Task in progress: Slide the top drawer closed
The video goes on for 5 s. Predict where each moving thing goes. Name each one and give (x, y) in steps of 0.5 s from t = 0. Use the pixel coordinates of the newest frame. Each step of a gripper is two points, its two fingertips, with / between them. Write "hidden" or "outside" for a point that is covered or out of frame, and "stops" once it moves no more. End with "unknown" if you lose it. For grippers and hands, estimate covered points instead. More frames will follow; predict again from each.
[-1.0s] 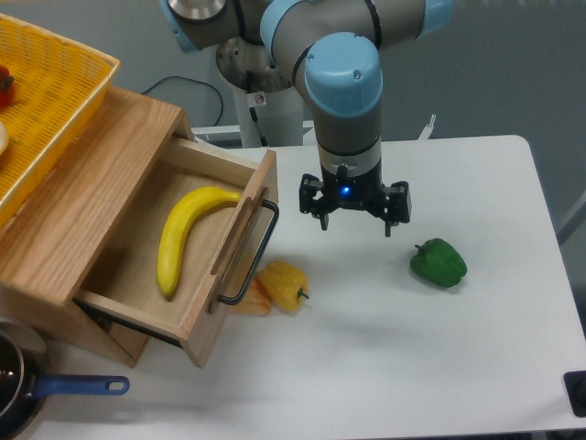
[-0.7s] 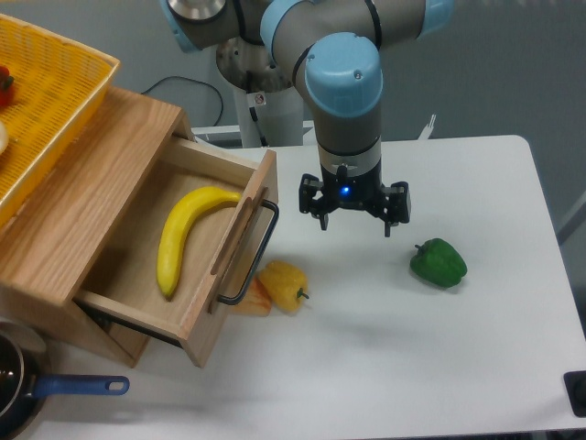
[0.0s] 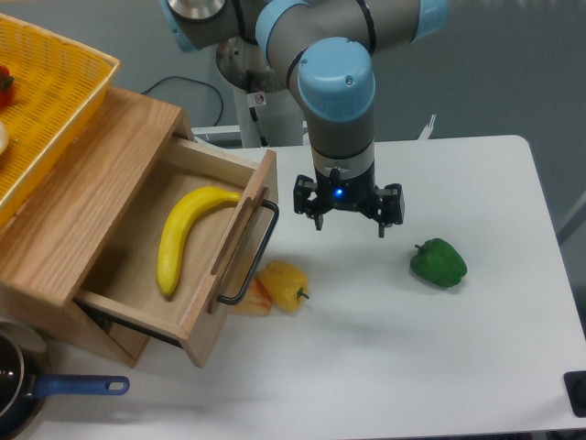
wooden drawer with black handle: (185, 247) (185, 247) (185, 247) (184, 247) (184, 247) (184, 247) (182, 246) (180, 245) (176, 243) (163, 238) (149, 233)
yellow banana: (182, 230) (182, 230) (182, 230) (181, 230) (181, 230) (181, 230) (179, 229) (177, 229) (173, 227) (161, 223) (148, 219)
gripper: (381, 232)/(323, 226) (380, 232)/(323, 228) (371, 239)/(315, 233) (353, 242)/(298, 233) (361, 235)/(309, 227) (361, 234)/(308, 226) (349, 239)/(293, 229) (341, 241)/(285, 230) (337, 241)/(281, 231) (321, 242)/(265, 233) (304, 244)/(249, 233)

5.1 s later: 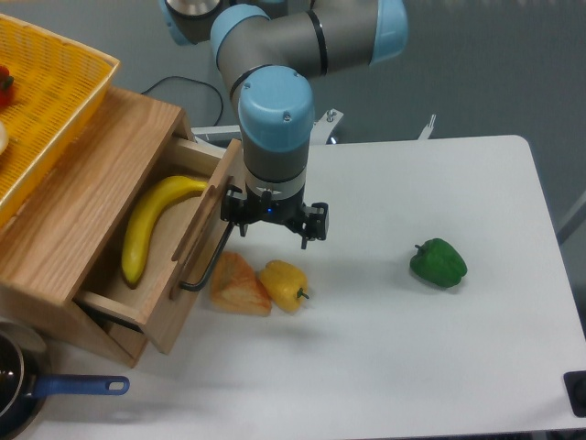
wooden drawer with black handle: (147, 233) (134, 227) (124, 224) (115, 221) (110, 220) (106, 218) (101, 216) (94, 214) stops
yellow banana: (146, 218) (134, 214) (124, 210) (116, 208) (112, 206) hidden hidden hidden hidden hidden hidden
gripper: (303, 243)/(248, 232) (288, 242)/(233, 231) (277, 241)/(222, 228) (268, 239)/(213, 225) (258, 233)/(204, 219) (257, 233)/(203, 219) (250, 233)/(195, 219) (242, 230)/(188, 215) (242, 230)/(188, 216) (271, 231)/(216, 218) (352, 231)/(300, 207)

